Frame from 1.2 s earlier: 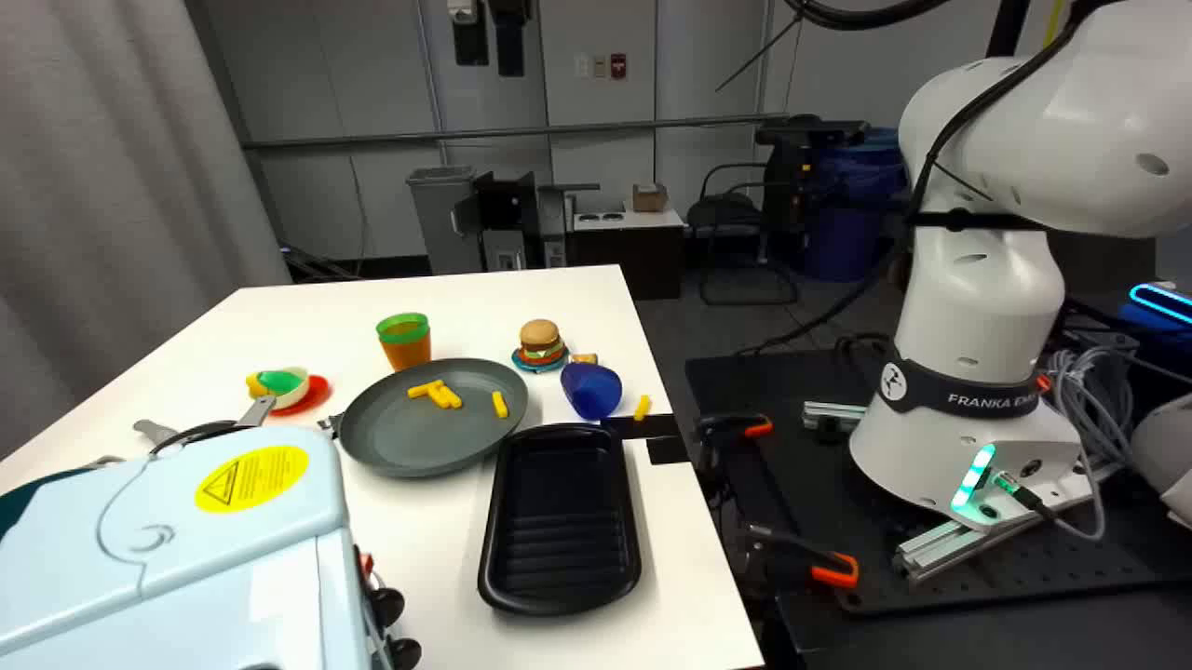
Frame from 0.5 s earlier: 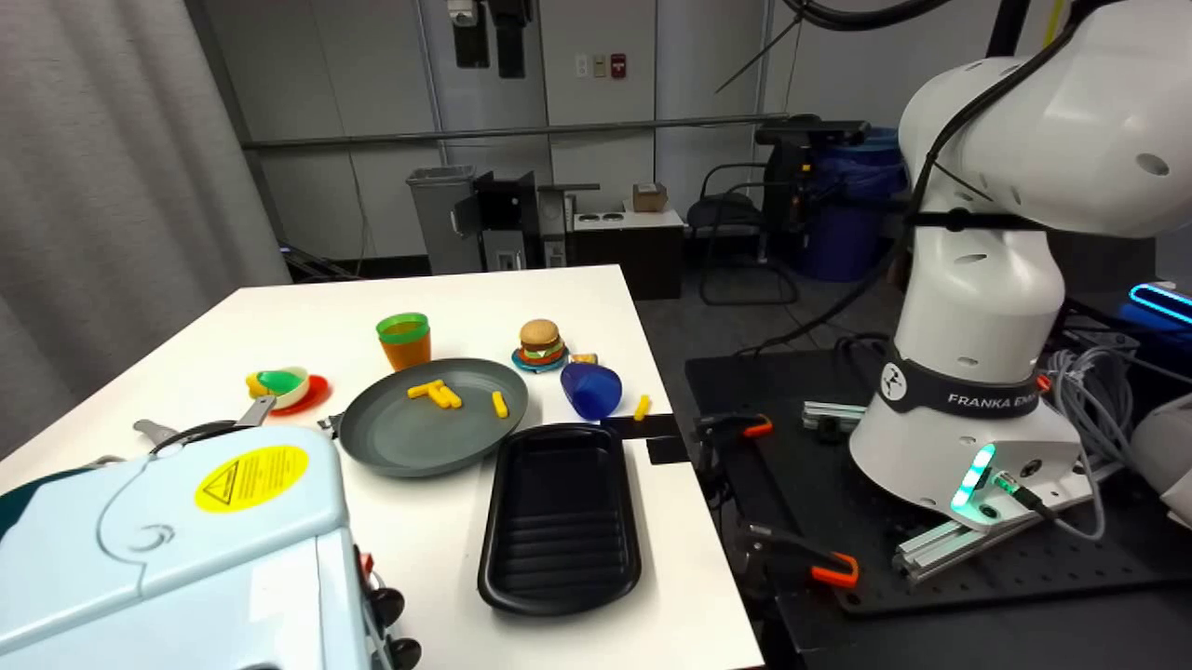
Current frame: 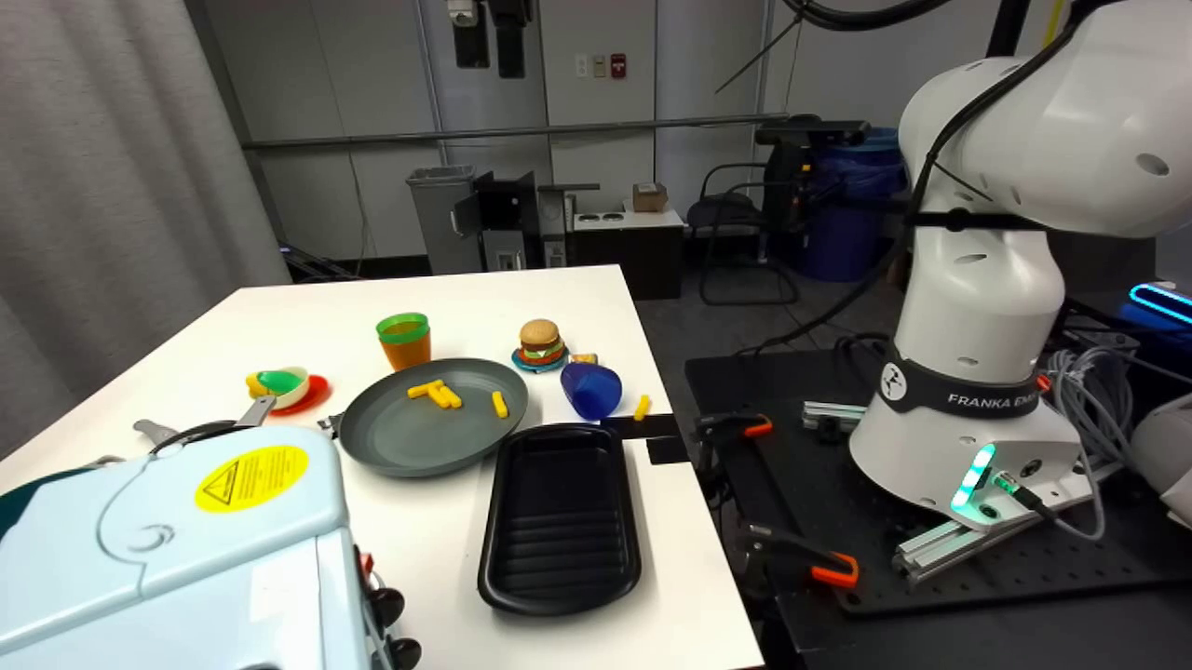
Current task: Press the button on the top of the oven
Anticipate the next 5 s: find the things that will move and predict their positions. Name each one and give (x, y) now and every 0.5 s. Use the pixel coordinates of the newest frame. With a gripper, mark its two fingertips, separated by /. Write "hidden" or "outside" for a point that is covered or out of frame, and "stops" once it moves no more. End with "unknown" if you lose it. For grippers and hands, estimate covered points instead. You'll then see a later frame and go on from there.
gripper: (511, 76)/(477, 69) (508, 87)/(480, 83) (488, 110)/(482, 112) (419, 230)/(419, 230) (354, 257)/(354, 257) (298, 310)/(298, 311) (270, 383)/(270, 384) (226, 443)/(226, 444) (174, 487)/(174, 488) (131, 503)/(131, 504) (170, 523)/(170, 524)

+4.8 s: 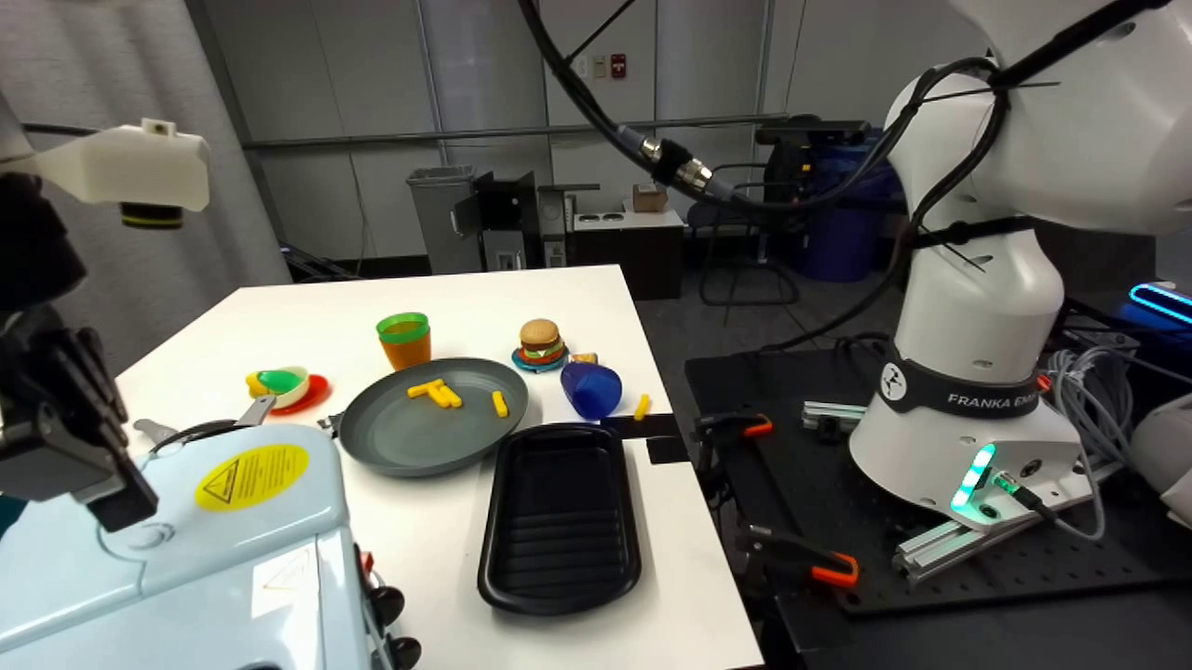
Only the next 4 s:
gripper: (137, 512)/(137, 513) (180, 508)/(180, 509) (243, 459)/(244, 459) (267, 305)/(267, 305) (293, 230)/(293, 230) (351, 234)/(349, 239) (385, 206)/(372, 233) (413, 165)/(390, 197) (415, 166)/(392, 199)

